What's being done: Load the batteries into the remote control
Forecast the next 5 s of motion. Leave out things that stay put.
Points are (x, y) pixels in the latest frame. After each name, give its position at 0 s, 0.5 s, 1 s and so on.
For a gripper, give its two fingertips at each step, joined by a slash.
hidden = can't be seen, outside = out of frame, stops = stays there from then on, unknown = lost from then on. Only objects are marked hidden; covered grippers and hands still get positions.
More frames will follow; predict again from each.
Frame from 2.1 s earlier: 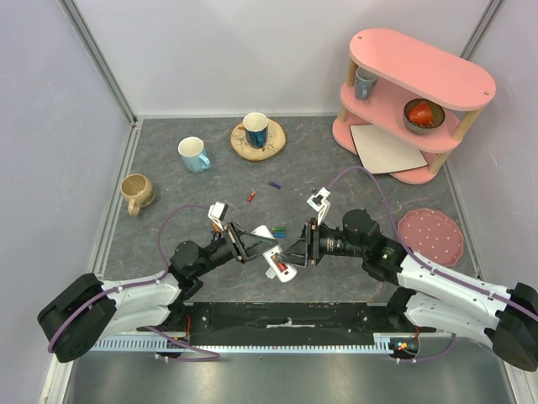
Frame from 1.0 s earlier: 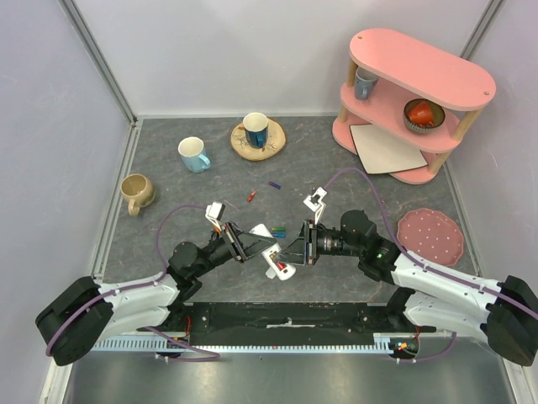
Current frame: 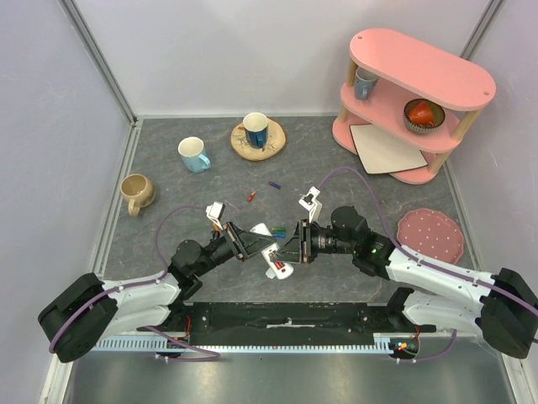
white remote control: (272, 251) (271, 251) (271, 253) (261, 251) (247, 247) (246, 250) (246, 253) (246, 255) (245, 256) (246, 255) (250, 254)
purple-blue battery: (275, 184) (275, 184) (275, 184) (275, 184) (275, 184) (275, 184) (275, 184) hidden hidden hidden (303, 195)
robot's left gripper: (276, 239)/(276, 238) (275, 238)/(275, 237) (275, 242)/(275, 241) (272, 240)/(273, 239) (248, 234)/(249, 233) (252, 239)/(253, 239) (249, 240)/(249, 240) (248, 243)/(249, 242) (248, 243)/(249, 242) (248, 243)/(249, 242) (255, 241)/(255, 241)
robot's right gripper: (272, 259)/(275, 258) (270, 257)/(274, 256) (269, 257)/(278, 255) (280, 247)/(292, 241) (295, 223)/(313, 218) (289, 201)/(305, 196) (278, 183)/(292, 178) (273, 187)/(285, 181) (275, 186)/(282, 183) (286, 190)/(286, 190) (305, 192)/(305, 192)

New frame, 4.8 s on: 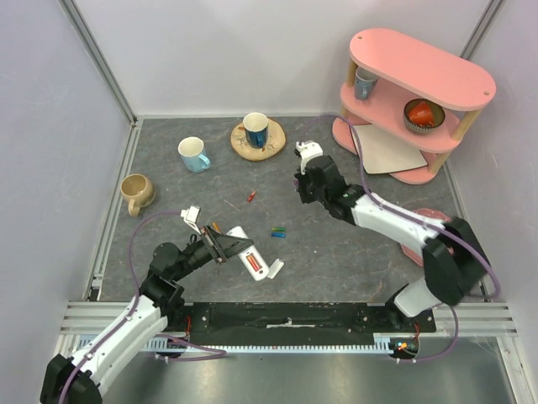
purple-blue battery: (298, 183) (312, 213) hidden hidden hidden hidden hidden hidden hidden hidden hidden
robot's right gripper: (300, 188)/(300, 188) (318, 222)/(318, 222) (317, 226)/(317, 226) (315, 221)/(315, 221) (316, 223)/(316, 223) (310, 217)/(310, 217) (308, 218)/(308, 218) (307, 223)/(308, 219) (299, 191)/(324, 179) (299, 211)/(324, 216) (297, 216)/(319, 221)

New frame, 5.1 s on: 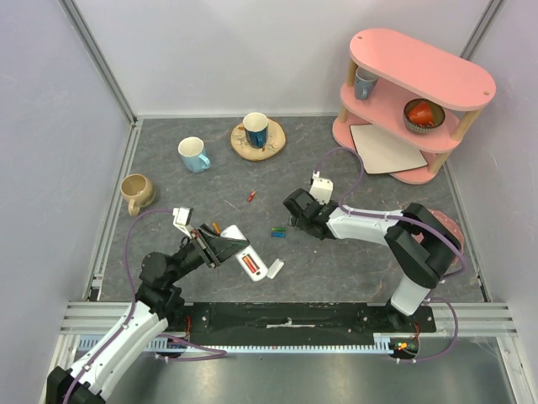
robot's right gripper: (298, 218)/(319, 223) (298, 217)/(316, 223) (298, 216)/(316, 221) (299, 215)/(315, 220) (302, 217)/(315, 220) (306, 219)/(318, 219) (298, 222)/(307, 214) (297, 227)/(305, 219) (295, 227)/(311, 214) (304, 219)/(316, 222) (302, 224)/(313, 227)

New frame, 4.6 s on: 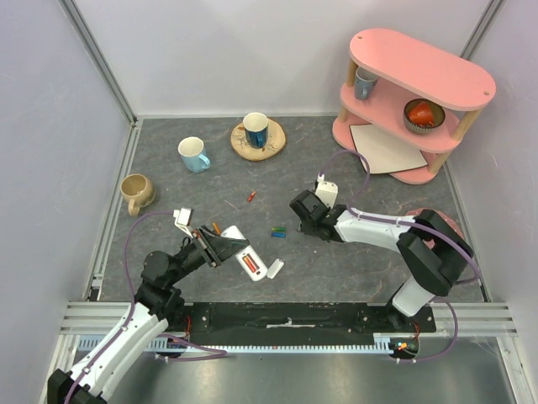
robot's right gripper: (304, 224)/(316, 227) (302, 224)/(313, 227) (299, 219)/(312, 224) (301, 218)/(312, 224) (305, 220)/(309, 221) (304, 219)/(311, 219) (304, 220)/(310, 221) (302, 224)/(306, 224) (305, 224)/(305, 224) stops

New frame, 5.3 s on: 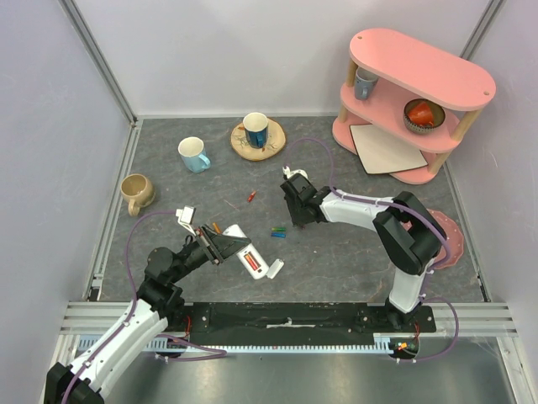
white remote control: (245, 252) (245, 252) (249, 249) (254, 247) stops
purple-blue battery: (301, 225) (301, 226) (293, 232) (284, 236) (272, 237) (268, 237) (263, 243) (263, 247) (263, 250) (263, 252) hidden
robot's left gripper: (249, 238)/(249, 239) (249, 238)/(249, 238) (254, 238)/(255, 238) (261, 232)/(261, 231) stops
robot's right gripper: (296, 222)/(302, 221) (299, 221)/(299, 221) (294, 219)/(294, 219) (291, 231)/(291, 231) (268, 236)/(268, 236) (265, 235)/(265, 235) (262, 240)/(262, 240) (261, 244)/(261, 244) (262, 249)/(262, 249) stops

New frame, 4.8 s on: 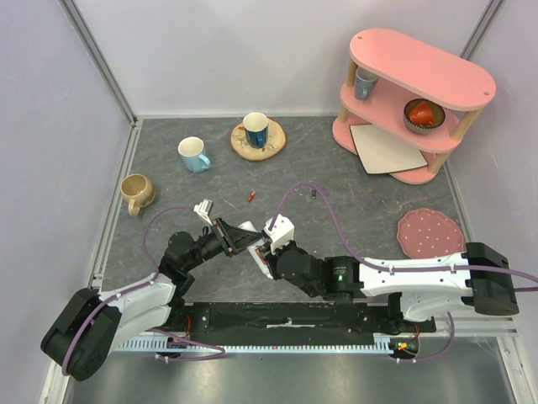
robot's right gripper: (262, 252)/(265, 250) (258, 255)/(268, 247) (259, 247)/(274, 237) (259, 238)/(282, 232) (256, 242)/(273, 240) (258, 239)/(275, 240) (256, 239)/(272, 240) (256, 240)/(272, 242) stops

